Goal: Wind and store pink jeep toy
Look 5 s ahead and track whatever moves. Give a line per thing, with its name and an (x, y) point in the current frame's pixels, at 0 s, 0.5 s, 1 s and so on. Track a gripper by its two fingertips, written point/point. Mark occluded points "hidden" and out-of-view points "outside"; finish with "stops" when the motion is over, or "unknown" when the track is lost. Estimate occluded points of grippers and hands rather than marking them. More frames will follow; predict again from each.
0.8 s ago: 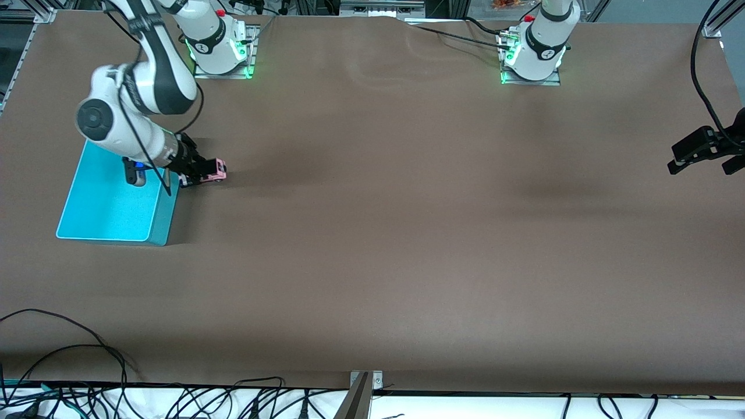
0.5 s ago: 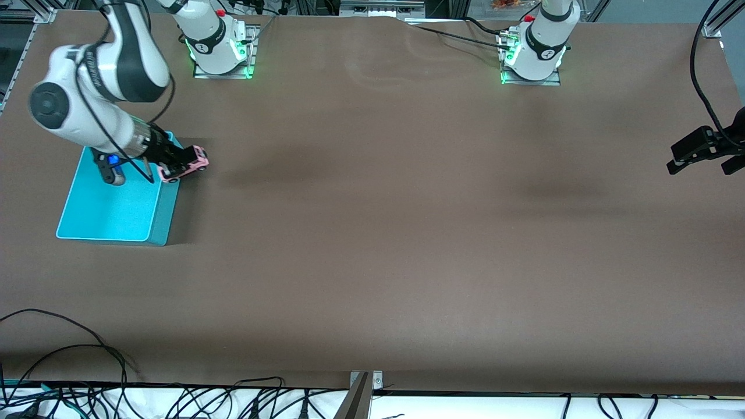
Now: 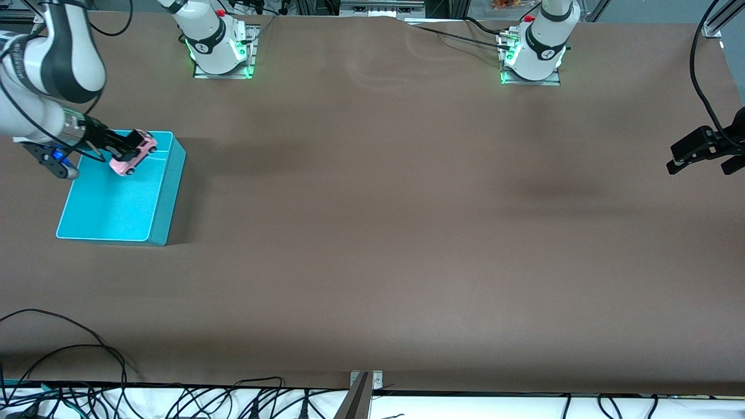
pink toy jeep: (133, 152) (114, 162) (127, 168) (135, 170) stops
robot's right gripper: (124, 141)/(136, 152) (101, 152)/(115, 160) (115, 160)/(130, 166) (126, 161)/(141, 166) (113, 155)/(141, 165) (89, 142)/(120, 152) (60, 114)/(95, 123) (74, 144)/(111, 158) (2, 105)/(46, 118) outside/(40, 98) (11, 116)/(54, 126)

